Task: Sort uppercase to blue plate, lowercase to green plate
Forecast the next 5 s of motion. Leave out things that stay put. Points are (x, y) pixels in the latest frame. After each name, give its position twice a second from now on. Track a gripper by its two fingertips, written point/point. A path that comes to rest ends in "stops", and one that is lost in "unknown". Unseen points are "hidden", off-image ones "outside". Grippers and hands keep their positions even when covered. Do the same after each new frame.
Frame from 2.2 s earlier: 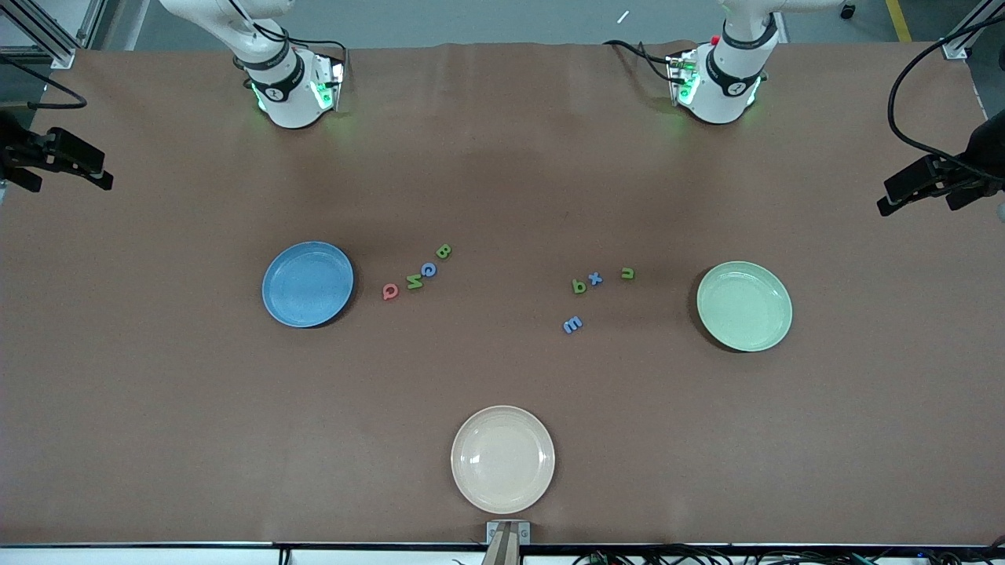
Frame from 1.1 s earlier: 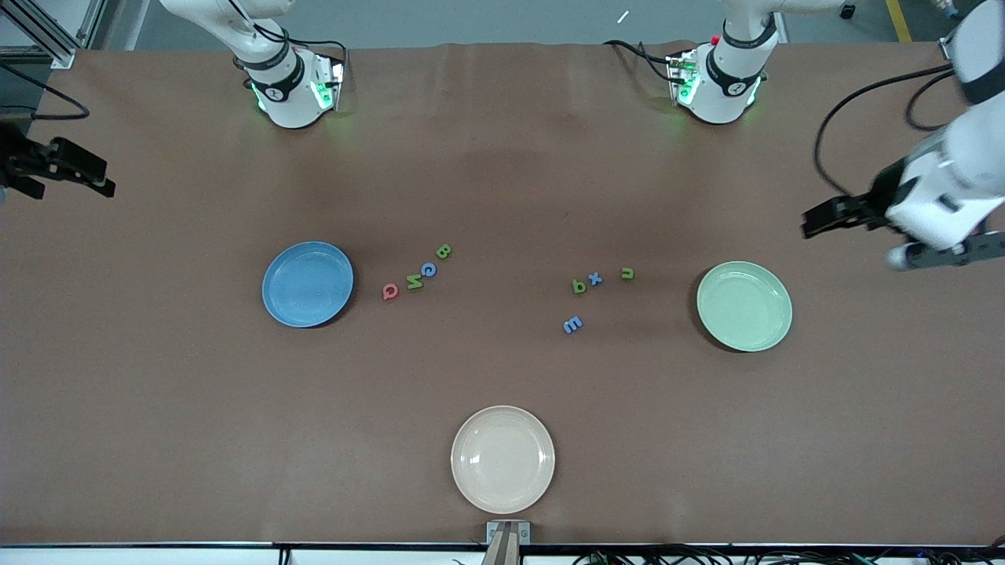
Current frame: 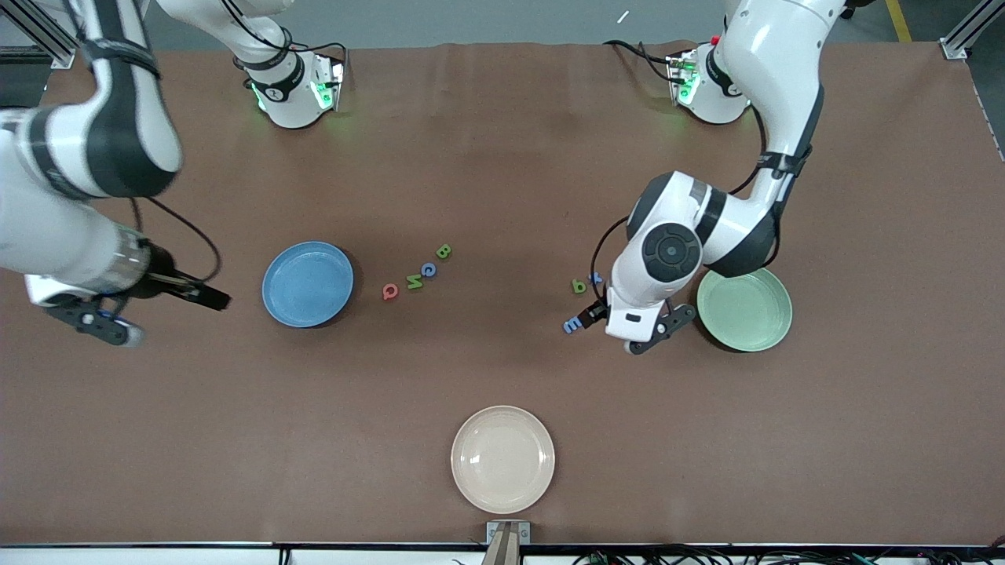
robot's left gripper: (591, 318)/(628, 294) (564, 320)/(601, 299) (561, 325)/(594, 306) (558, 332)/(589, 315) (557, 333)/(587, 316) (560, 332)/(583, 319) (564, 330)/(578, 322) (577, 327)/(593, 319) (654, 296)/(672, 290) (702, 293)/(719, 290) (726, 289)/(743, 286)
robot's right gripper: (183, 283)/(228, 303) (280, 293)/(316, 318) (323, 297)/(355, 322) (343, 293)/(375, 316) (355, 290)/(384, 313) (367, 285)/(395, 308) (375, 280)/(400, 304) (383, 277)/(406, 300) (383, 278)/(405, 300) (386, 282)/(403, 299) (389, 287)/(400, 296)

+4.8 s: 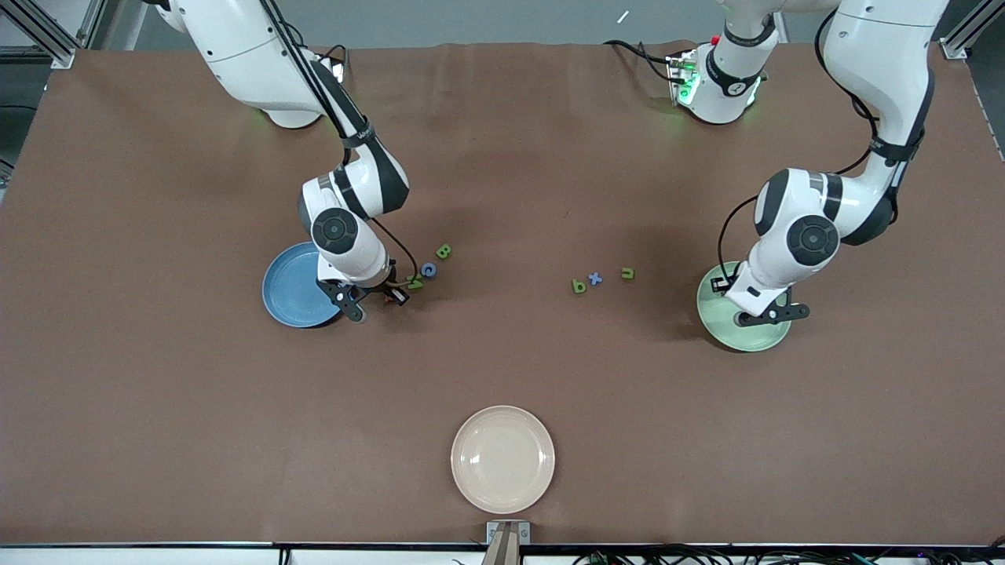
robot's left gripper: (723, 292)/(740, 290) (726, 284)/(743, 282) (724, 281)/(741, 279) (720, 280)/(744, 278) (709, 288)/(750, 284) (637, 275)/(677, 271) (605, 267)/(641, 265) (606, 270)/(637, 270) (607, 271)/(635, 270) stops
robot's right gripper: (391, 287)/(401, 297) (372, 282)/(383, 292) (304, 287)/(316, 295) (311, 286)/(323, 294) (306, 278)/(328, 293) (331, 270)/(363, 294) (391, 268)/(412, 298) (408, 267)/(425, 297) (410, 269)/(424, 295) (414, 278)/(421, 289) (385, 277)/(393, 288)

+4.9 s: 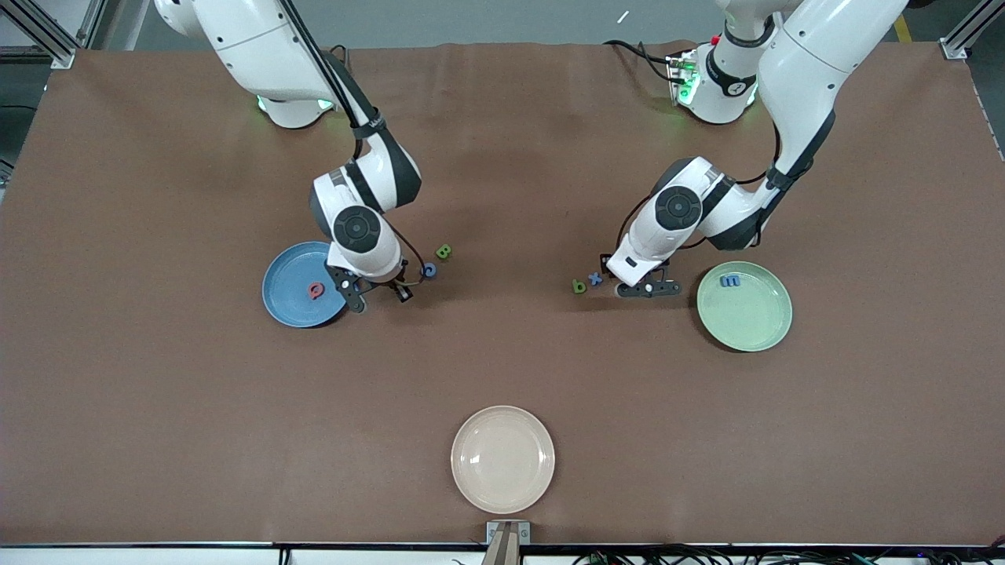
robot's left gripper: (611, 274)/(635, 273) (617, 276)/(630, 275) (633, 285)/(644, 284) (697, 295)/(710, 293) (745, 296)/(758, 295) (750, 293)/(762, 292) (745, 296)/(767, 294) (693, 300)/(734, 294) (625, 284)/(665, 273) (596, 277)/(634, 268) (585, 274)/(620, 266)
robot's right gripper: (397, 277)/(404, 288) (333, 278)/(343, 288) (318, 277)/(328, 287) (323, 279)/(333, 289) (323, 279)/(337, 292) (327, 269)/(357, 297) (389, 265)/(420, 290) (407, 268)/(438, 289) (413, 260)/(441, 280) (417, 264)/(440, 280) (423, 269)/(438, 280)

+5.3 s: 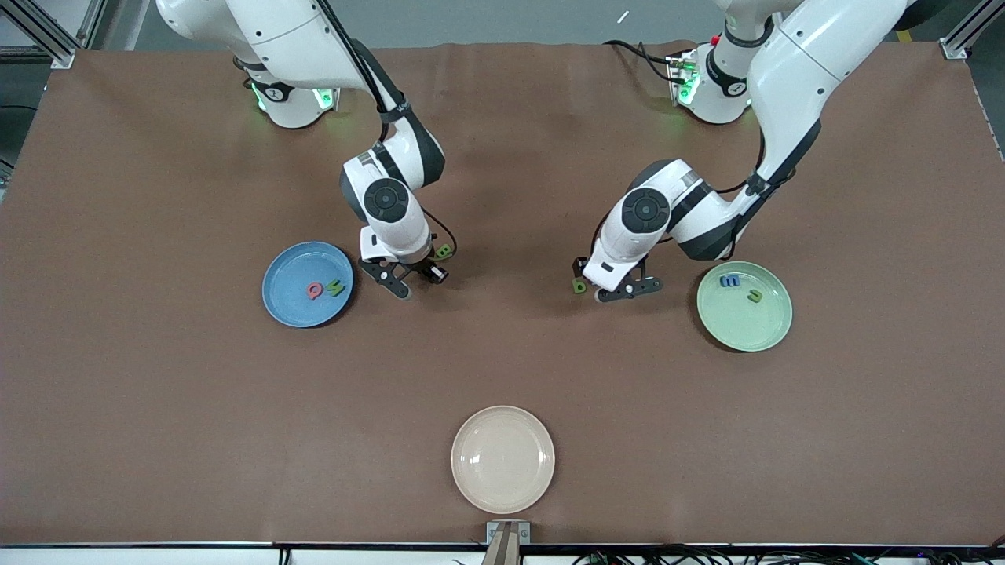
robot's left gripper: (585, 274)/(619, 267) (585, 280)/(616, 273) (587, 280)/(614, 274) (587, 281)/(611, 276) (590, 281)/(606, 278) (592, 281)/(603, 279) (617, 295)/(629, 292) (680, 307)/(692, 304) (717, 299)/(729, 297) stops
robot's right gripper: (424, 270)/(435, 278) (406, 270)/(417, 279) (333, 274)/(346, 281) (309, 270)/(322, 276) (311, 268)/(324, 274) (305, 263)/(332, 276) (348, 257)/(382, 276) (416, 244)/(446, 266) (428, 245)/(456, 267) (435, 245)/(456, 262) (443, 249)/(452, 256)

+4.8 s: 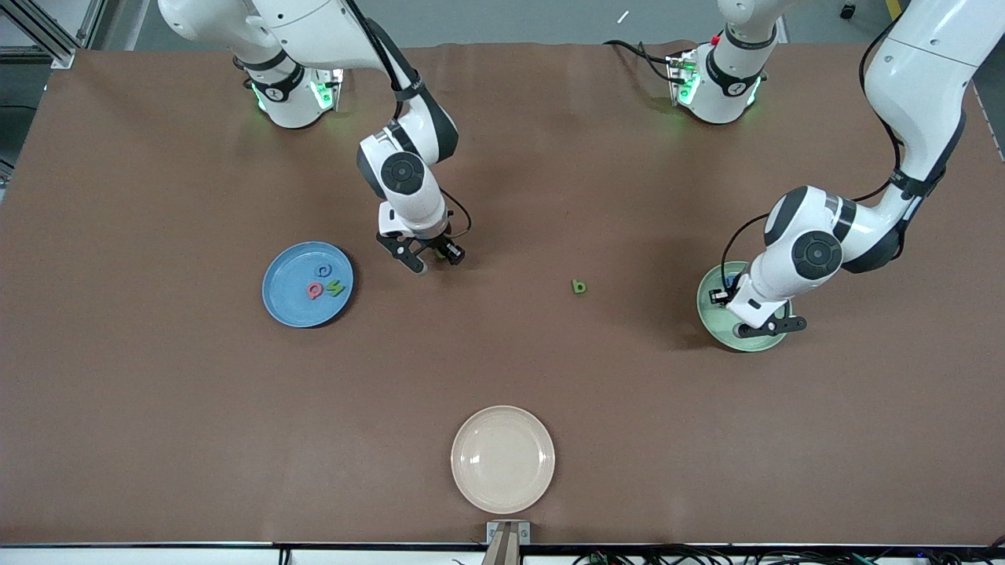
robot's left gripper: (722, 303)/(733, 302) (717, 305)/(732, 303) (712, 307)/(752, 303) (661, 300)/(703, 293) (581, 289)/(620, 278) (567, 300)/(596, 290) (567, 299)/(592, 291) (569, 294)/(591, 287) (569, 292)/(589, 285) stops
robot's right gripper: (439, 246)/(456, 260) (441, 250)/(450, 257) (378, 263)/(388, 269) (299, 274)/(310, 278) (275, 280)/(286, 283) (280, 282)/(291, 285) (298, 279)/(309, 283) (296, 279)/(308, 283) (286, 272)/(318, 283) (210, 268)/(255, 277) (112, 249)/(167, 255)

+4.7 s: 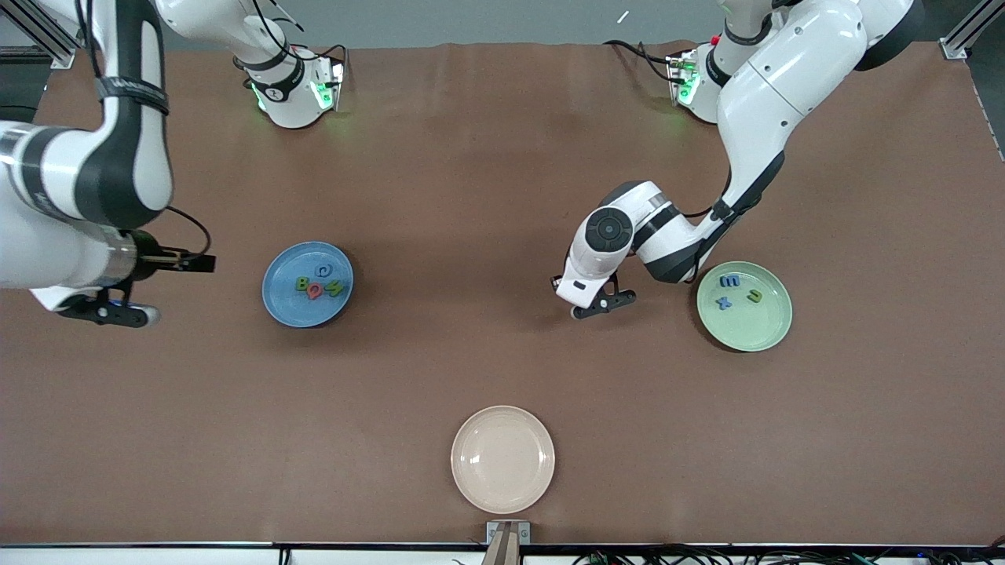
robot's left gripper: (570, 288)/(585, 283) (573, 289)/(584, 285) (617, 300)/(629, 296) (711, 316)/(723, 312) (742, 324)/(754, 320) (742, 329)/(753, 326) (743, 327)/(755, 324) (737, 334)/(776, 324) (752, 339)/(793, 328) (737, 338)/(778, 329) (761, 333)/(805, 325)
robot's right gripper: (165, 256)/(215, 263) (81, 239)/(139, 245) (82, 244)/(142, 247) (96, 258)/(153, 260) (89, 244)/(146, 245) (94, 241)/(152, 241) (90, 241)/(148, 242) (86, 245)/(144, 246) (75, 248)/(135, 249) (76, 242)/(135, 244) (55, 208)/(118, 209)

